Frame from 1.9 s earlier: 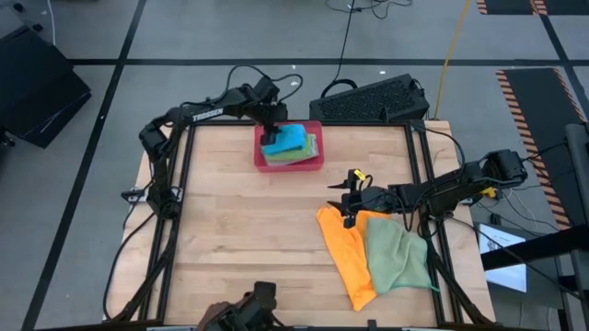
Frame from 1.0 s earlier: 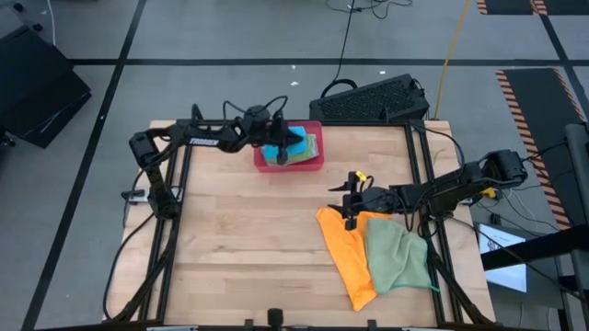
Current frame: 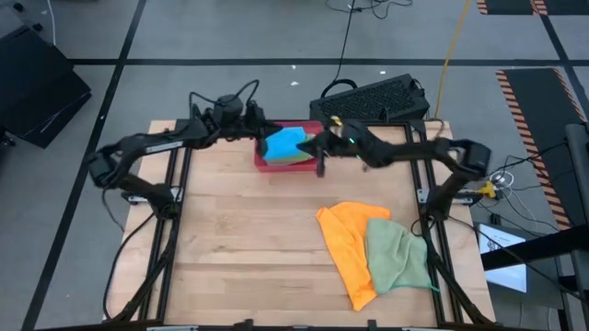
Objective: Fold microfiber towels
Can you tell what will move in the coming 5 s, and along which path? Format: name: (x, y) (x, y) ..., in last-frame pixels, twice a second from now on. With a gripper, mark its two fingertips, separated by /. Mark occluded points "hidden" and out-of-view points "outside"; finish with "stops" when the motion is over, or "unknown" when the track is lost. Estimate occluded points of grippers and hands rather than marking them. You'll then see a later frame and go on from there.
robot's left gripper: (283, 129)/(283, 130) (272, 148)/(272, 149) (277, 149)/(278, 150) (279, 140)/(280, 141) (275, 140)/(276, 141) (277, 140)/(277, 141) (281, 148)/(282, 149) (280, 150)/(281, 151) (284, 136)/(284, 136) (291, 170)/(292, 172) (290, 187)/(292, 196)
robot's right gripper: (297, 146)/(297, 145) (288, 149)/(288, 149) (294, 149)/(294, 149) (299, 132)/(299, 132) (303, 138)/(303, 138) (305, 137)/(305, 137) (296, 142)/(296, 142) (302, 146)/(302, 146) (306, 135)/(306, 135) (338, 180)/(338, 179) (337, 217)/(338, 211)

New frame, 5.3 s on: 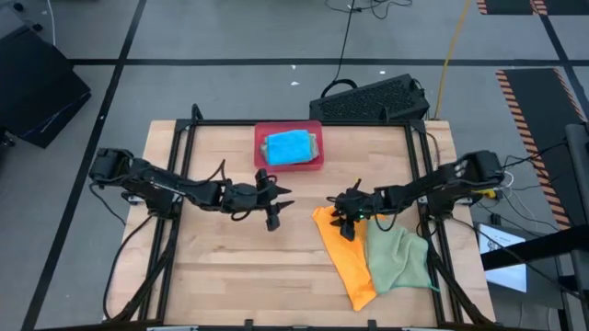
orange microfiber towel: (351, 247) (341, 249) (325, 244) (321, 251) (307, 255) (296, 249) (286, 241) (279, 235) (274, 232) (270, 228) (265, 225)
green microfiber towel: (397, 257) (387, 252) (371, 244) stops
robot's left gripper: (292, 192)/(294, 202) (299, 205)/(302, 214) (300, 215)/(303, 225) (300, 223)/(300, 223) (281, 218)/(281, 218) (260, 207)/(260, 207) (247, 189)/(247, 189) (248, 188)/(248, 189) (248, 187)/(249, 188) (253, 191)/(258, 202) (291, 224)/(296, 243)
robot's right gripper: (331, 223)/(333, 216) (321, 222)/(321, 222) (319, 220)/(319, 219) (324, 225)/(324, 224) (327, 234)/(325, 226) (353, 245)/(353, 242) (346, 254)/(344, 248) (330, 280)/(326, 271) (319, 275)/(316, 270) (312, 260)/(312, 260) (303, 233)/(303, 233)

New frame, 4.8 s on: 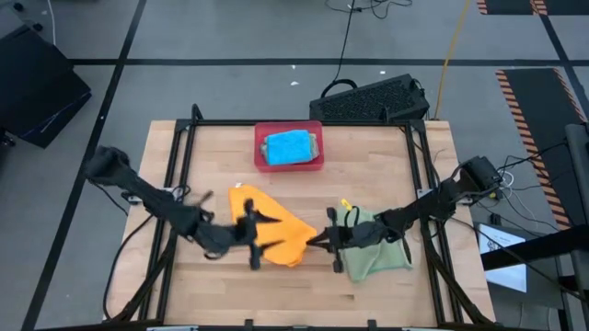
orange microfiber towel: (267, 226) (264, 225) (264, 224) (268, 227) (270, 229) (271, 229) (268, 227) (269, 218) (270, 210) stops
robot's left gripper: (282, 220)/(285, 238) (295, 228)/(301, 247) (296, 226)/(296, 227) (298, 226)/(298, 226) (296, 242)/(296, 243) (294, 242)/(295, 244) (295, 245)/(295, 247) (289, 233)/(295, 248) (254, 196)/(259, 202) (278, 235)/(280, 242) (284, 226)/(293, 240)
robot's right gripper: (306, 243)/(306, 243) (299, 222)/(299, 222) (301, 227)/(301, 224) (310, 236)/(310, 223) (314, 242)/(314, 238) (318, 250)/(316, 237) (310, 236)/(310, 235) (305, 206)/(305, 205) (312, 230)/(312, 229) (304, 218)/(305, 217) (304, 215)/(304, 215)

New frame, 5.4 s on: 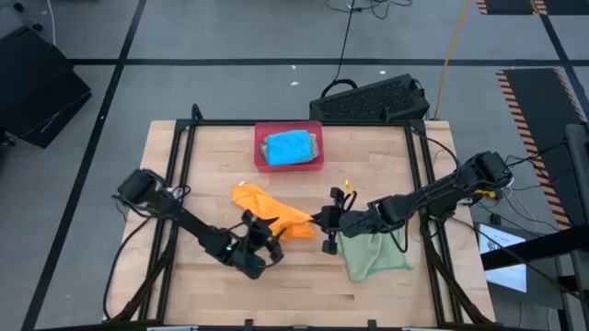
orange microfiber towel: (271, 212) (271, 213) (271, 213) (271, 212) (271, 215) (279, 221) (284, 228) (284, 235) (284, 242) (289, 241) (292, 236)
robot's left gripper: (280, 217)/(287, 227) (264, 215)/(267, 221) (282, 231)/(289, 245) (283, 221)/(288, 229) (268, 219)/(270, 222) (261, 222)/(261, 224) (252, 242)/(252, 242) (263, 252)/(263, 260) (257, 241)/(258, 252) (262, 249)/(267, 260) (270, 236)/(276, 245)
robot's right gripper: (307, 218)/(308, 218) (308, 221)/(308, 221) (306, 212)/(306, 212) (306, 215)/(306, 214) (309, 226)/(309, 225) (317, 210)/(317, 210) (316, 214)/(316, 214) (315, 250)/(315, 250) (307, 227)/(307, 226) (317, 200)/(317, 200) (316, 204)/(316, 203)

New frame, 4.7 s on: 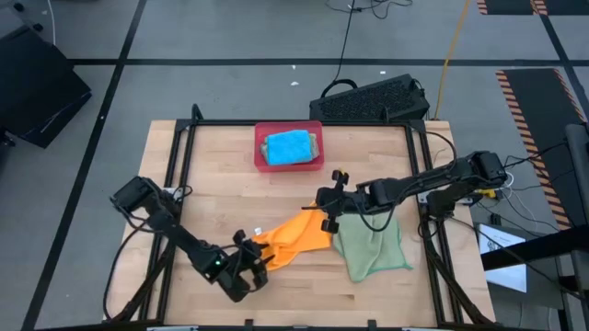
robot's left gripper: (269, 246)/(274, 256) (270, 234)/(276, 243) (270, 228)/(276, 238) (268, 225)/(274, 234) (268, 232)/(269, 233) (262, 232)/(265, 238) (258, 230)/(260, 234) (259, 230)/(259, 230) (259, 225)/(262, 229) (257, 226)/(257, 226) (258, 220)/(258, 220)

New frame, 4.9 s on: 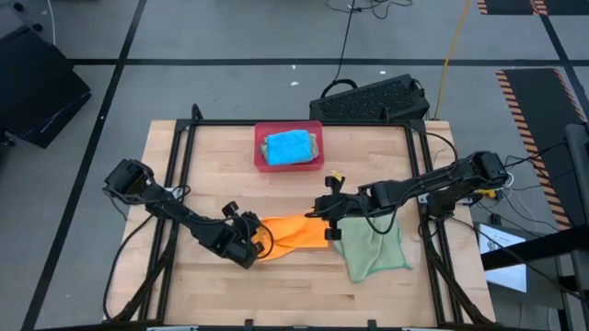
robot's left gripper: (258, 220)/(258, 221) (259, 219)/(259, 219) (261, 218)/(261, 218) (260, 211)/(260, 211) (262, 214)/(262, 214) (264, 217)/(265, 217) (264, 214)/(264, 215) (262, 219)/(262, 219) (262, 212)/(262, 212) (261, 210)/(261, 211) (255, 200)/(255, 201)
robot's right gripper: (312, 209)/(312, 209) (311, 209)/(311, 208) (308, 208)/(308, 208) (308, 208)/(308, 208) (307, 208)/(307, 208) (306, 208)/(306, 208) (302, 207)/(302, 207) stops

